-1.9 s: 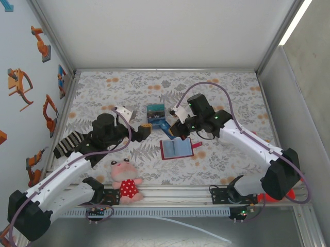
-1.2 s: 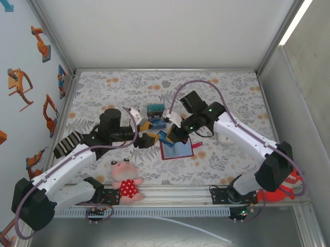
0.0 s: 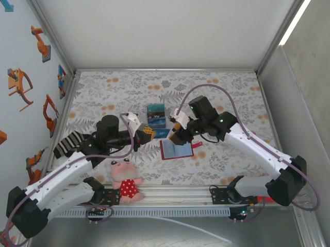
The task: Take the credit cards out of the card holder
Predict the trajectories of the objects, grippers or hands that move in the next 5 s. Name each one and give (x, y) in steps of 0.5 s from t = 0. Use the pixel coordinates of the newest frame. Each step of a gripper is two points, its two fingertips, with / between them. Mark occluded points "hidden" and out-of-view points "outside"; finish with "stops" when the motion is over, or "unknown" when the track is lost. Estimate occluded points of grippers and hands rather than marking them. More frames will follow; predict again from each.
blue credit card: (161, 133) (152, 122) (158, 121) (159, 123) (163, 128) (164, 132) (164, 132) (160, 123) (156, 113) (157, 116) (157, 120)
robot's left gripper: (154, 132)/(154, 132) (146, 123)/(146, 123) (151, 122)/(151, 122) (151, 122)/(152, 123) (148, 114)/(153, 122) (160, 123)/(162, 129) (164, 131)/(164, 131) (158, 121)/(158, 121) (157, 112)/(157, 112) (157, 115)/(157, 115) (157, 119)/(157, 119)
robot's right gripper: (170, 138)/(173, 131) (168, 128)/(173, 122) (161, 125)/(164, 120) (162, 123)/(162, 123) (166, 129)/(166, 129) (167, 132)/(167, 132) (167, 133)/(167, 133) (169, 132)/(173, 123) (178, 122)/(191, 113) (186, 121)/(202, 117) (187, 121)/(203, 117)

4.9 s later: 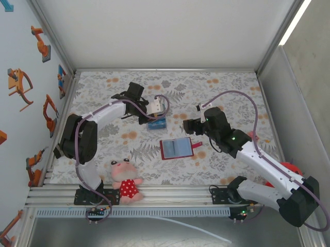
robot's left gripper: (157, 119)/(157, 119) (157, 118)/(157, 118) (158, 119)/(158, 119) (157, 116)/(158, 121) (150, 103)/(156, 120) (121, 107)/(139, 117) (108, 117)/(128, 119) (108, 120)/(127, 121) stops
robot's right gripper: (187, 121)/(203, 117) (187, 121)/(203, 118) (187, 121)/(203, 118) (187, 122)/(203, 119) (187, 125)/(199, 123) (176, 138)/(182, 137) (166, 147)/(171, 145) (164, 151)/(171, 148) stops

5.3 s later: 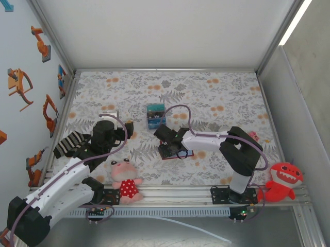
robot's left gripper: (108, 121)/(127, 121) (108, 120)/(127, 120) (111, 117)/(131, 118) (117, 115)/(136, 118) (124, 114)/(143, 119) (125, 113)/(144, 119) (129, 112)/(147, 119) (147, 121)/(163, 132) (155, 129)/(169, 141) stops
robot's right gripper: (164, 153)/(172, 149) (167, 150)/(172, 148) (172, 147)/(175, 145) (177, 146)/(182, 144) (182, 147)/(188, 146) (184, 147)/(188, 146) (189, 142)/(194, 141) (197, 139)/(200, 139) (190, 141)/(192, 141) (184, 142)/(185, 142) (181, 142)/(183, 142)

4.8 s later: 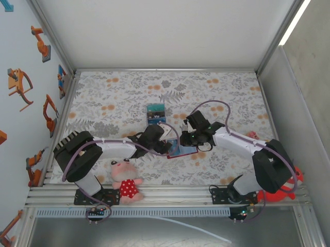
robot's right gripper: (182, 142)/(184, 142) (178, 142)/(179, 142) (176, 144)/(178, 145) (177, 147)/(180, 148) (178, 148)/(180, 149) (177, 148)/(178, 148) (177, 148)/(178, 148) (176, 147)/(176, 147) (179, 147)/(179, 147) (182, 147)/(182, 147) (182, 146)/(182, 146)

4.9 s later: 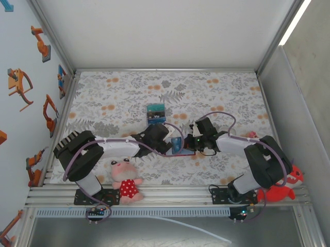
blue credit card: (176, 145) (177, 145) (179, 144) (180, 144) (181, 143) (176, 140) (171, 136) (167, 133) (170, 139) (170, 142) (169, 142)
robot's left gripper: (156, 129)/(168, 141) (161, 130)/(173, 143) (160, 131)/(172, 144) (160, 131)/(171, 144) (158, 130)/(170, 143) (152, 123)/(166, 134) (136, 116)/(154, 123) (138, 116)/(154, 126) (157, 126)/(164, 137) (165, 135)/(166, 138) (166, 139)/(166, 139)
robot's right gripper: (182, 146)/(182, 146) (183, 146)/(183, 146) (180, 144)/(180, 144) (177, 144)/(178, 145) (183, 143)/(183, 143) (186, 141)/(186, 141) (180, 134)/(180, 134) (171, 135)/(171, 135) (173, 140)/(173, 139) (172, 143)/(172, 143) (172, 142)/(173, 140)

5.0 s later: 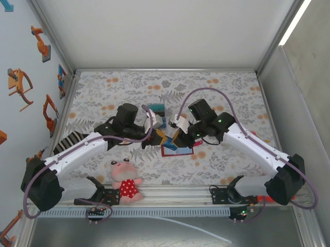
blue credit card: (169, 142) (164, 132) (163, 124) (163, 120) (163, 120) (163, 126) (163, 129) (163, 130) (162, 132) (160, 130) (157, 126)
robot's left gripper: (166, 139)/(166, 139) (157, 131)/(157, 131) (156, 122)/(156, 122) (155, 120)/(155, 120) (155, 117)/(157, 120) (146, 112)/(152, 120) (160, 120)/(162, 124) (164, 127)/(164, 127) (162, 126)/(163, 128) (162, 128)/(162, 128) (158, 122)/(158, 122)
robot's right gripper: (173, 143)/(173, 140) (174, 134)/(180, 127) (173, 123)/(181, 117) (170, 121)/(172, 118) (169, 122)/(169, 121) (170, 128)/(170, 128) (168, 131)/(168, 131) (168, 133)/(168, 133) (168, 132)/(168, 132) (168, 132)/(168, 131) (173, 127)/(178, 122)

